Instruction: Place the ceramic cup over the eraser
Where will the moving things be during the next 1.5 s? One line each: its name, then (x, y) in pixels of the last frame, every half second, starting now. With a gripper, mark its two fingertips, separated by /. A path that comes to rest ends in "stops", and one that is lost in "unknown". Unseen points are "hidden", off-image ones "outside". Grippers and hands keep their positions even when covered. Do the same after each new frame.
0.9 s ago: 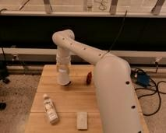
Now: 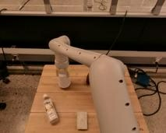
robot's right gripper: (71, 78)/(55, 77) (73, 78)/(57, 76) (75, 76)/(59, 74) (76, 73)/(59, 70)

